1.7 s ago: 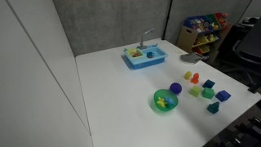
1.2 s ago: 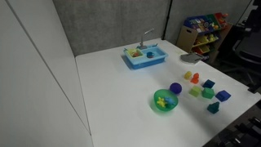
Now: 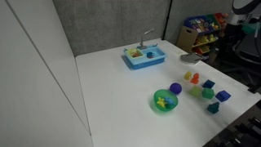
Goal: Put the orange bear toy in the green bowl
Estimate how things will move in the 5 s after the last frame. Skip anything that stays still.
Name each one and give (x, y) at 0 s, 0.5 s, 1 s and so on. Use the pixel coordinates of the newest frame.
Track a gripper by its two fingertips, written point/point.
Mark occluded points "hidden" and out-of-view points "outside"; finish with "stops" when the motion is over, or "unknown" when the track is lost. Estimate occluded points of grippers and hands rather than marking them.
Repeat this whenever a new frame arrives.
orange bear toy: (195, 78) (195, 78) (195, 78) (195, 78) (195, 78) (195, 77) (195, 75) (195, 69) (189, 68) (184, 71) (182, 73)
gripper: (227, 52)/(217, 54) (225, 55)/(215, 57) (215, 62)/(207, 64) (208, 66)/(201, 68) (204, 73)/(197, 75) (201, 75)/(196, 78) (197, 74)/(194, 76) (198, 66)/(195, 67) (192, 62)/(189, 64) (185, 68)/(183, 70) (185, 70)/(183, 72)

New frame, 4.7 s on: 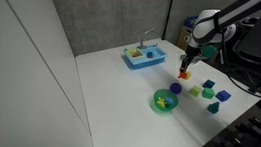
orange bear toy: (182, 73) (183, 73) (176, 75) (171, 79) (171, 84) (171, 88) (169, 90) (166, 91) stops
gripper: (185, 70)/(182, 72) (185, 70)/(183, 72) (180, 71)/(177, 74) (172, 75)/(171, 78) (172, 81)/(171, 85) (173, 84)/(173, 88) (172, 87)/(172, 92) (167, 80)/(167, 90) (164, 74)/(165, 84) (173, 62)/(171, 72) (188, 46)/(182, 53)

